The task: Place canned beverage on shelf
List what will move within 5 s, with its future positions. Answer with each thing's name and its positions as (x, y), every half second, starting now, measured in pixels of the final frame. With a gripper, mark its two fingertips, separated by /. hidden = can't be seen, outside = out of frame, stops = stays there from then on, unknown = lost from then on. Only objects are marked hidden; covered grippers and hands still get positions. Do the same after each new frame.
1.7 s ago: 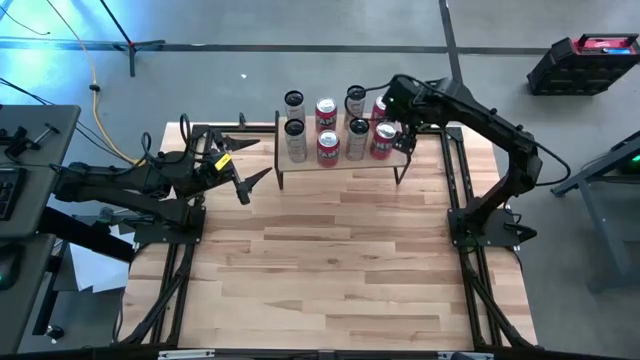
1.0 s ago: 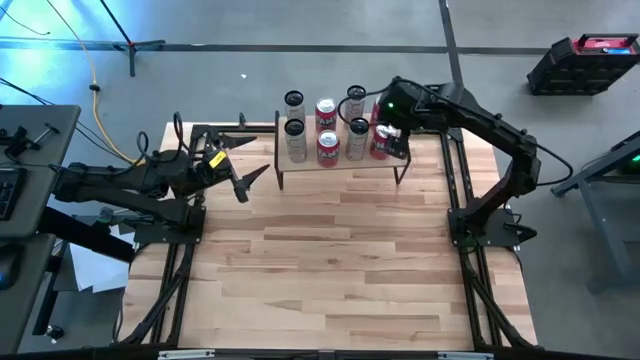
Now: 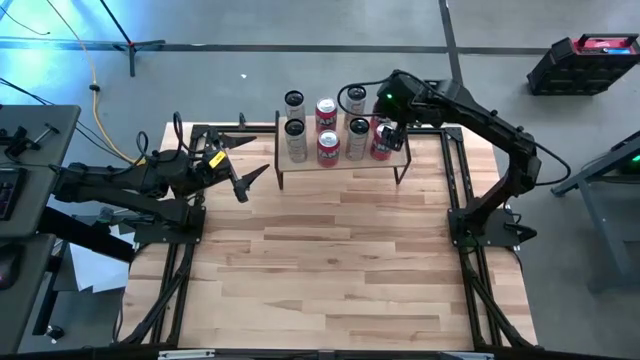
robot's left gripper: (257, 138)/(269, 164) (257, 138)/(269, 164) (257, 138)/(269, 164) (257, 138)/(269, 164) (257, 138)/(269, 164) (257, 138)/(269, 164) (257, 138)/(269, 164) (257, 138)/(269, 164) (251, 147)/(261, 174) (245, 153)/(252, 180) (251, 156)/(258, 183)
robot's right gripper: (386, 129)/(396, 105) (382, 133)/(391, 110) (392, 135)/(403, 112) (391, 127)/(402, 104) (383, 125)/(394, 102) (381, 126)/(391, 104) (381, 128)/(390, 105) (384, 141)/(391, 117) (399, 151)/(408, 128) (406, 155)/(419, 135) (393, 154)/(406, 133)

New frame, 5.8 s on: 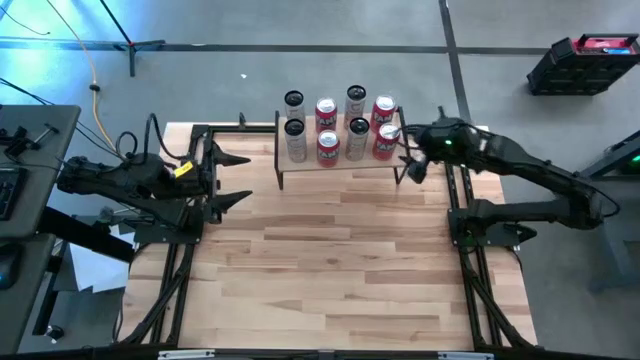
robot's left gripper: (252, 161)/(254, 191) (261, 166)/(263, 195) (261, 173)/(265, 198) (272, 159)/(276, 176) (264, 171)/(264, 175) (259, 168)/(259, 168) (244, 180)/(244, 180) (248, 189)/(248, 189) (251, 181)/(251, 181) (251, 189)/(251, 189) (253, 190)/(253, 190)
robot's right gripper: (397, 155)/(410, 134) (398, 174)/(407, 153) (385, 208)/(382, 187) (402, 192)/(402, 191) (398, 198)/(398, 198) (396, 205)/(396, 205) (398, 206)/(398, 206) (402, 205)/(402, 205) (401, 193)/(401, 193) (401, 201)/(401, 201) (400, 204)/(400, 204)

